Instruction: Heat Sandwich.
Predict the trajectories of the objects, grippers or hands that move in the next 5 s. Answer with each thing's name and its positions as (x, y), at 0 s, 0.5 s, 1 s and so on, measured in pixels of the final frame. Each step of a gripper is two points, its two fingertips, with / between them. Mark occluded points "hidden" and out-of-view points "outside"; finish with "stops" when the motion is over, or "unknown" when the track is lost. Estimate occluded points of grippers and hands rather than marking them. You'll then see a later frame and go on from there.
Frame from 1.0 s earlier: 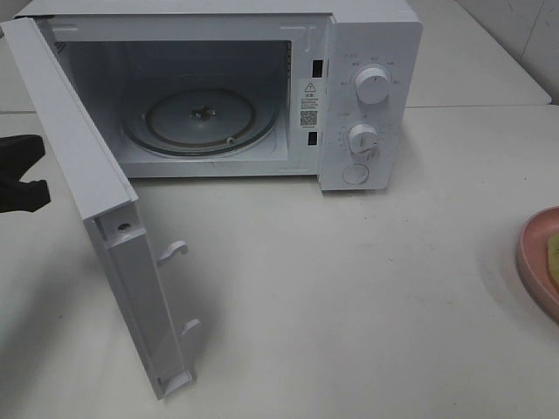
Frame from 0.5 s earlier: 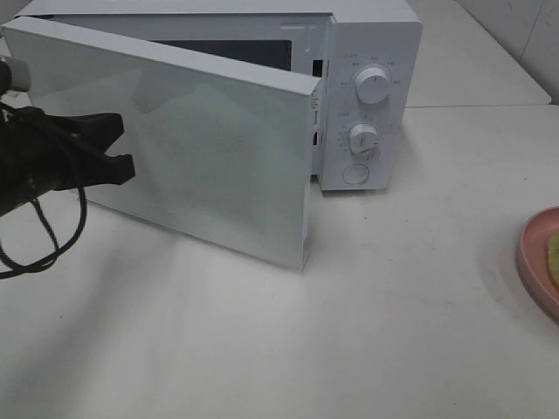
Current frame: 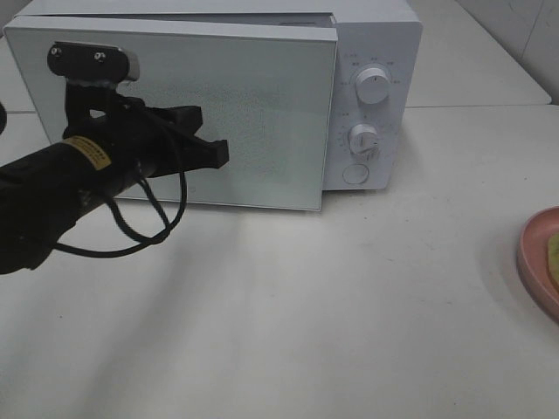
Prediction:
black robot gripper: (227, 157)/(225, 145) (275, 129)/(275, 117) (309, 124)/(310, 113) (322, 126)/(323, 115) (305, 133)/(306, 121) (273, 144)/(274, 131) (257, 178)/(258, 166) (206, 242)/(210, 230) (97, 248)/(102, 235) outside outside

